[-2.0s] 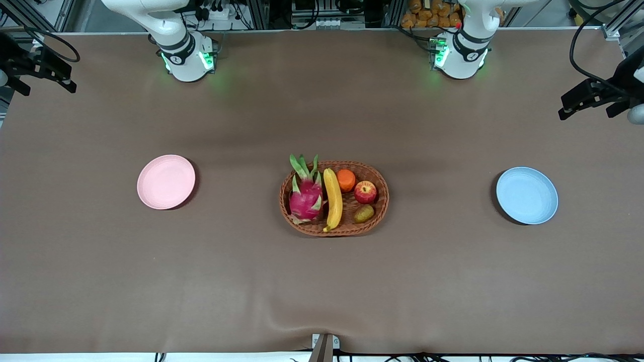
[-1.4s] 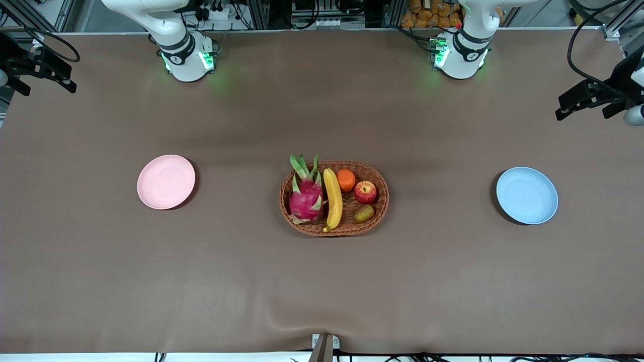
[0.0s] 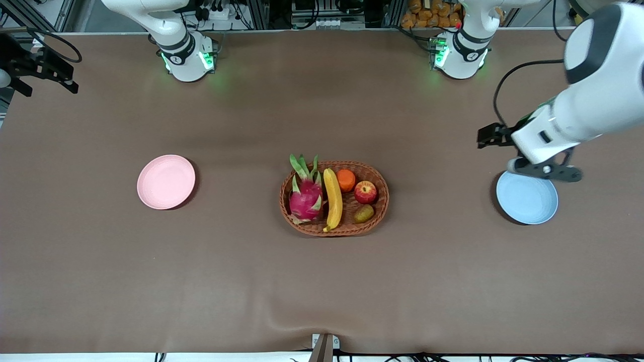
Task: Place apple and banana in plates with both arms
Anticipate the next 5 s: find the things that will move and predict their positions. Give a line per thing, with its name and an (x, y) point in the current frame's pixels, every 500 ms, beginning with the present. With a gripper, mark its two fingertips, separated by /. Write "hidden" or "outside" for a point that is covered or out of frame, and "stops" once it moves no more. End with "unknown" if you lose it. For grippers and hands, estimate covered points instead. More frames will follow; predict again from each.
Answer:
robot's left gripper: (480, 145)/(517, 152) (438, 162)/(470, 173) (405, 170)/(435, 183) (389, 179)/(419, 184) (366, 185)/(395, 187) (353, 198)/(381, 195) (348, 196)/(375, 194) (352, 198)/(379, 196) (351, 197)/(378, 195) (353, 196)/(373, 194) (361, 190)/(382, 188)
robot's right gripper: (34, 94)/(77, 91) (76, 109)/(116, 103) (163, 141)/(201, 138) (211, 175)/(246, 173) (212, 178)/(247, 175) (216, 185)/(251, 182) (220, 191)/(254, 189) (222, 194)/(256, 191) (244, 197)/(260, 196) (249, 201)/(269, 199) (245, 202)/(277, 199)

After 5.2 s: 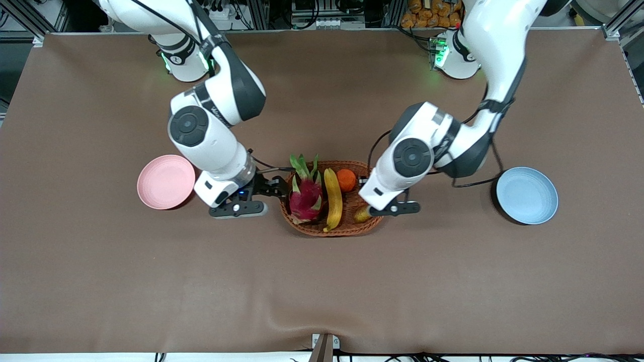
red apple: hidden (423, 191) (476, 189) (521, 183) (532, 183) (533, 186) (530, 189) stops
robot's left gripper: (366, 186)/(389, 184) (414, 197)/(437, 194) (477, 196)/(500, 196) (513, 185)/(535, 186) (532, 183)/(553, 184) (524, 189)/(545, 191) (521, 191)/(541, 193) (521, 192)/(543, 194) (525, 198)/(552, 201) (533, 207)/(563, 211) (531, 204)/(562, 211)
robot's right gripper: (251, 202)/(282, 199) (292, 204)/(321, 202) (317, 193)/(342, 190) (314, 174)/(337, 172) (319, 169)/(341, 167) (321, 172)/(343, 171) (323, 174)/(344, 174) (328, 177)/(341, 177) (330, 177)/(340, 177) (335, 177)/(345, 178) (323, 166)/(335, 166)

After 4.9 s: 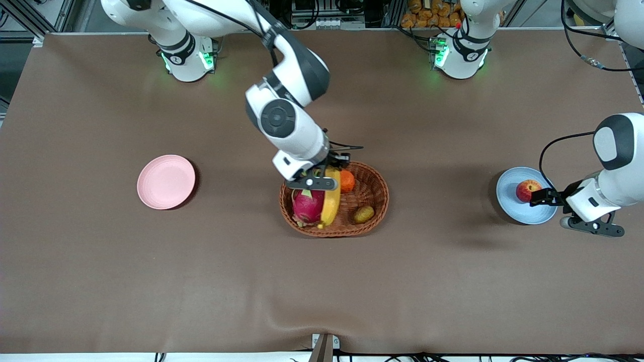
yellow banana: (330, 196) (269, 193) (196, 191) (165, 191) (150, 194) (154, 191) (159, 186) (162, 180) (166, 175) stops
robot's left gripper: (533, 205)/(564, 211) (540, 195)/(576, 203) (551, 185)/(590, 191) (564, 142)/(605, 142) (573, 119)/(616, 119) (577, 118)/(621, 118) (573, 118)/(618, 118) (573, 118)/(618, 118) (572, 118)/(616, 118) stops
robot's right gripper: (329, 168)/(340, 168) (260, 157)/(273, 159) (193, 154)/(207, 156) (157, 156)/(170, 157) (144, 163)/(156, 163) (145, 166)/(156, 166) (153, 162)/(164, 161) (151, 159)/(168, 157) (131, 152)/(159, 149) (93, 147)/(128, 143) (62, 132)/(102, 128)

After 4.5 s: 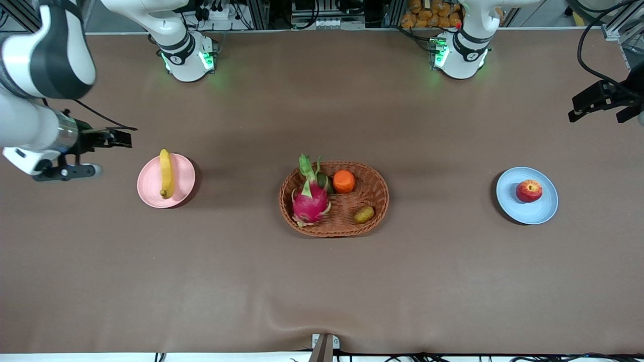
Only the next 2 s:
robot's right gripper: (94, 147)/(129, 144) (63, 133)/(103, 129) (24, 94)/(69, 92) (28, 80)/(70, 79) (32, 81)/(73, 81)

